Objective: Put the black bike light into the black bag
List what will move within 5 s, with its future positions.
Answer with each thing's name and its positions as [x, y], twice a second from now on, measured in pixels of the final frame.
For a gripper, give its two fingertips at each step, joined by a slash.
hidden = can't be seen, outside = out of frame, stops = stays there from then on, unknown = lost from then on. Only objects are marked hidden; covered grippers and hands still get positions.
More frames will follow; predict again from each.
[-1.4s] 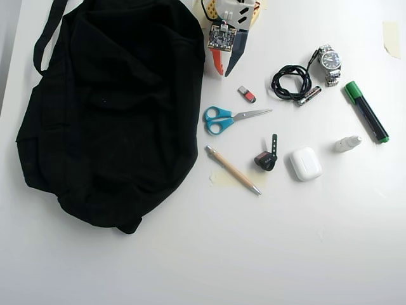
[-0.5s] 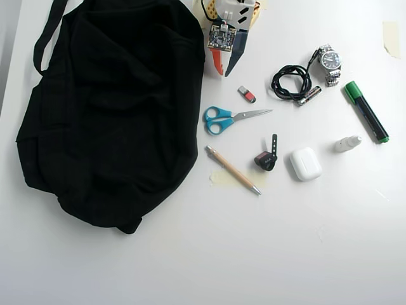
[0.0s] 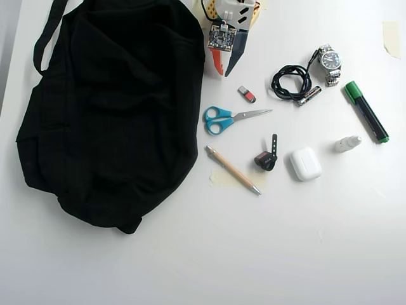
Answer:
gripper with orange and gray fingers: [222, 74]/[226, 76] [222, 74]/[226, 76] [222, 74]/[226, 76] [223, 75]/[226, 77] [229, 77]/[234, 79] [254, 69]/[259, 70] [267, 98]/[275, 97] [261, 101]/[301, 90] [278, 95]/[319, 77] [265, 106]/[305, 97] [251, 139]/[289, 132]

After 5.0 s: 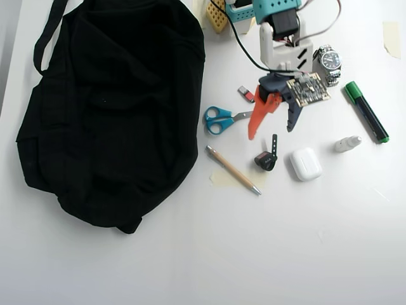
gripper with orange and gray fingers: [251, 139]/[289, 132] [243, 149]/[282, 142] [236, 159]/[276, 153] [235, 161]/[278, 155] [239, 159]/[286, 151] [241, 160]/[286, 152] [237, 162]/[282, 156] [236, 164]/[280, 158] [236, 165]/[279, 159] [240, 167]/[282, 160] [245, 170]/[282, 163]

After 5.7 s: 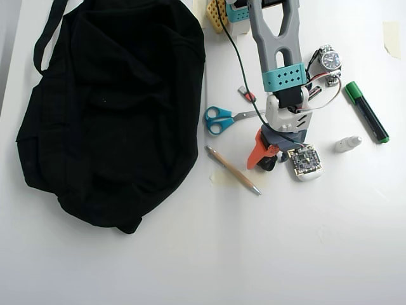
black bike light: [267, 157] [268, 157] [271, 157] [275, 155] [272, 133] [198, 92] [141, 80] [119, 105] [101, 126] stops
gripper with orange and gray fingers: [249, 168]/[282, 161] [253, 168]/[279, 161] [256, 167]/[280, 160] [261, 165]/[285, 158] [255, 147]/[282, 139] [180, 100]/[212, 103] [126, 82]/[148, 95] [106, 72]/[149, 102] [212, 66]/[245, 87] [299, 81]/[305, 80] [261, 102]/[266, 102]

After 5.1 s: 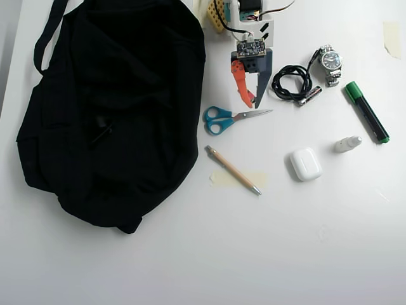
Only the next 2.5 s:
gripper with orange and gray fingers: [251, 107]/[256, 108] [238, 100]/[242, 101] [228, 93]/[232, 94] [228, 89]/[232, 90] [228, 85]/[232, 86] [228, 82]/[232, 83]

